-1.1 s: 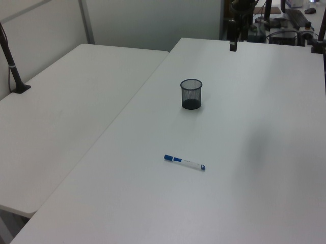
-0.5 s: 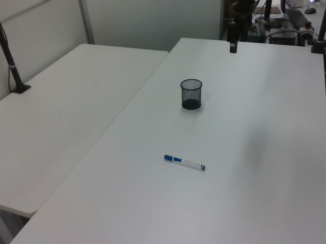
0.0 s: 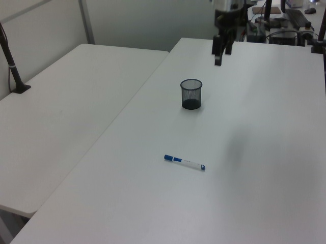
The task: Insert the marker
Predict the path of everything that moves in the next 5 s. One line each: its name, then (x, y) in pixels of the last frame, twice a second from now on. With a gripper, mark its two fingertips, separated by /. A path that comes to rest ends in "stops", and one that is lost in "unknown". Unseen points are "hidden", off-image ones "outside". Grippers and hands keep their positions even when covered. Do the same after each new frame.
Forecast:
blue and white marker: (184, 163) (184, 163) (184, 163) (184, 163) (185, 162) (185, 160) (184, 158) (179, 106) (183, 62) (185, 63) (185, 75)
gripper: (229, 54)/(219, 64) (203, 89)/(191, 100) (188, 124)/(175, 138) (180, 147)/(169, 161) (174, 155)/(172, 158) (176, 152)/(170, 161) (174, 154)/(171, 156) (167, 97)/(164, 99) (176, 49)/(173, 50) (182, 54)/(179, 56) (178, 67)/(176, 68)

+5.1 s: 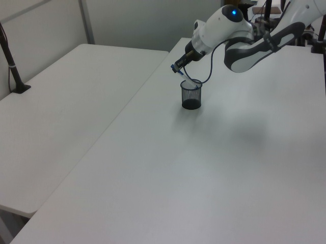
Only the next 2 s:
blue and white marker: (185, 77) (186, 83) (189, 89) stops
gripper: (177, 69)/(175, 70) (176, 67)/(171, 71) (177, 62)/(169, 67) (190, 53)/(178, 59) (225, 46)/(214, 57)

